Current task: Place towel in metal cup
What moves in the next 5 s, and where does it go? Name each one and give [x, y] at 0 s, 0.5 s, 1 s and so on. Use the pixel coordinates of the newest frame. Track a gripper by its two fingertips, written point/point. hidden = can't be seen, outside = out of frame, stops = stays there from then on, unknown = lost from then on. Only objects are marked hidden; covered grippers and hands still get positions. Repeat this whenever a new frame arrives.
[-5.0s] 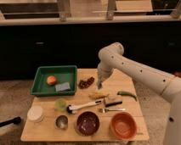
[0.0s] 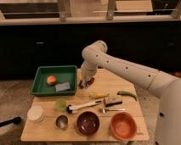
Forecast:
small blue-gray towel: [85, 84] [84, 86] [82, 88] [81, 90] [80, 92] [78, 94] [77, 96] [76, 98] [74, 100] [73, 103] [72, 105]
robot's right gripper: [86, 82]/[84, 80] [85, 82]/[82, 80] [84, 83]/[80, 82] [81, 84]/[80, 83] [81, 85]/[78, 84] [79, 86]/[78, 85] [77, 89]/[75, 88] [76, 91]/[75, 90] [75, 93]/[73, 93] [72, 98]/[70, 98] [70, 102]/[68, 101]

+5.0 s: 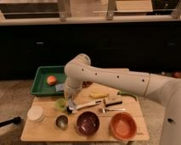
small blue-gray towel: [72, 105] [71, 106] [70, 107] [69, 109] [68, 110] [68, 111] [67, 113] [66, 114] [65, 115] [64, 117] [64, 118]
robot's right gripper: [70, 102]/[68, 101] [68, 105]/[66, 104] [64, 109]/[62, 109] [63, 113]/[60, 113] [62, 116]/[60, 116] [62, 117]/[60, 117] [61, 117]/[60, 118] [64, 118]/[57, 118] stops

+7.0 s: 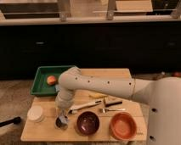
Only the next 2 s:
robot's right gripper: [64, 118]/[56, 119] [59, 120]/[58, 120] [61, 121]/[55, 122] [68, 120]/[47, 123] [70, 119]/[46, 122]

